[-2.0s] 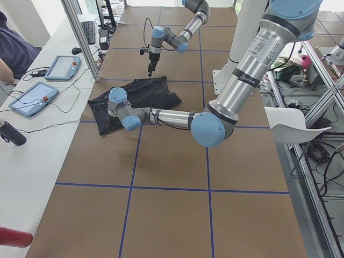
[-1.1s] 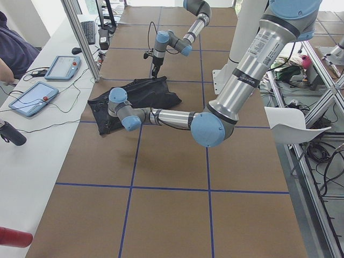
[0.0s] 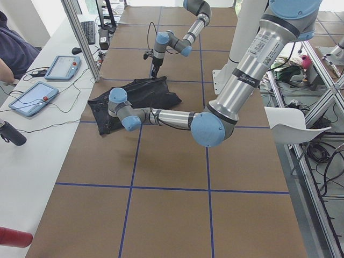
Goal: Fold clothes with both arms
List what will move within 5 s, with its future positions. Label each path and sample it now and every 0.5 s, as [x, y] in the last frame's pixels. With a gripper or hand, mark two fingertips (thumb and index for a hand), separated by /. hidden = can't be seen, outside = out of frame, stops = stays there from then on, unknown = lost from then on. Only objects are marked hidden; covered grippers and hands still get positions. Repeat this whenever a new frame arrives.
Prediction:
black garment: [132, 101] [132, 101] [139, 97] [147, 94] [155, 92] stops
robot's right gripper: [153, 79]/[154, 76] [154, 79]/[154, 78] [155, 77]/[155, 77] [171, 71]/[171, 71] [183, 72]/[183, 72] [183, 73]/[184, 72] [176, 74]/[177, 69] [175, 79]/[176, 71] [183, 79]/[182, 70] [185, 80]/[183, 71] [186, 81]/[184, 73]

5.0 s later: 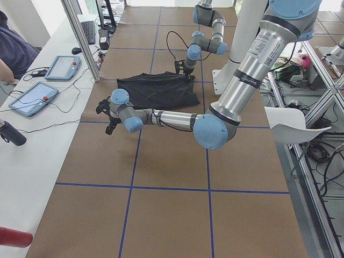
robot's right gripper: [186, 81]/[184, 73] [186, 80]/[184, 72] [184, 76]/[182, 69] [186, 68]/[184, 62] [188, 66]/[185, 59] [186, 76]/[184, 69] [190, 78]/[187, 71] [191, 77]/[189, 71] [189, 74]/[189, 73] [190, 66]/[190, 66] [192, 65]/[191, 63]

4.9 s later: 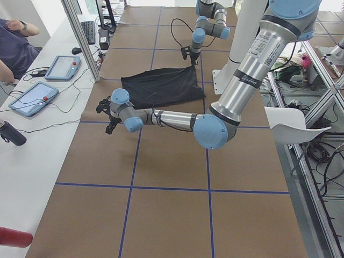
person's hand: [9, 21]/[6, 24] [29, 33]/[28, 38] [47, 44]/[47, 50] stops
robot's right gripper: [192, 65]/[192, 63] [189, 68]/[186, 60] [184, 75]/[181, 66] [184, 72]/[181, 63] [184, 71]/[181, 64] [183, 69]/[183, 68] [184, 67]/[184, 67] [186, 61]/[186, 61] [187, 62]/[186, 58] [177, 70]/[175, 61] [170, 72]/[167, 62]

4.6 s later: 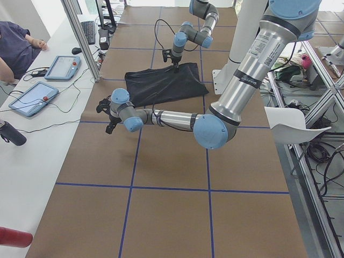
robot's left gripper: [110, 132]/[118, 121] [110, 132]/[118, 121] [111, 132]/[119, 121] [111, 132]/[119, 121] [111, 132]/[118, 121] [111, 132]/[118, 121] [111, 132]/[119, 121] [111, 132]/[119, 121] [111, 130]/[119, 119] [128, 117]/[133, 104] [162, 102]/[163, 89]
robot's right gripper: [175, 72]/[173, 63] [169, 71]/[166, 62] [167, 68]/[164, 58] [165, 61]/[162, 52] [166, 62]/[162, 53] [173, 70]/[170, 61] [170, 69]/[168, 60] [166, 65]/[163, 56] [163, 61]/[161, 52] [159, 59]/[157, 50] [163, 53]/[161, 46]

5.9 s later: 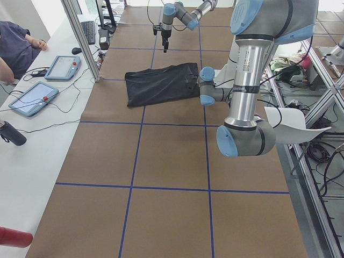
robot's left gripper: [200, 97]/[195, 86] [206, 94]/[201, 85] [208, 93]/[204, 86] [208, 93]/[205, 87] [207, 92]/[205, 87] [205, 93]/[202, 87] [204, 91]/[203, 89] stops
robot's right gripper: [165, 52]/[163, 45] [165, 52]/[163, 45] [165, 52]/[163, 45] [165, 52]/[163, 45] [165, 52]/[163, 45] [165, 52]/[163, 45] [165, 52]/[164, 45] [169, 55]/[169, 49] [176, 64]/[176, 59] [179, 69]/[179, 63] [178, 70]/[178, 65]

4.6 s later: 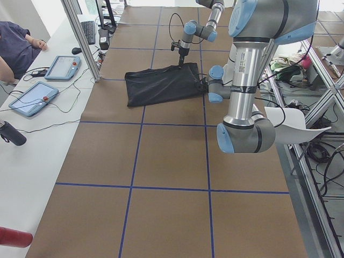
black garment: [164, 85] [164, 85] [164, 84] [166, 83] [168, 81] [171, 78] [167, 78] [162, 79] [158, 80] [154, 82] [152, 83]
robot's left gripper: [205, 90]/[205, 89] [205, 90]/[205, 89] [205, 90]/[205, 89] [205, 89]/[205, 89] [206, 85]/[206, 84] [209, 76]/[209, 76] [200, 75]/[200, 74] [182, 67]/[181, 66] [158, 70]/[158, 69] [140, 82]/[140, 81] [130, 90]/[130, 89]
robot's right gripper: [179, 69]/[179, 64] [178, 70]/[178, 66] [177, 68]/[178, 68] [178, 67]/[178, 67] [181, 64]/[181, 64] [188, 60]/[188, 60] [184, 58]/[184, 58] [172, 57]/[172, 57] [161, 59]/[162, 59] [153, 62]/[153, 61] [151, 64]/[151, 64]

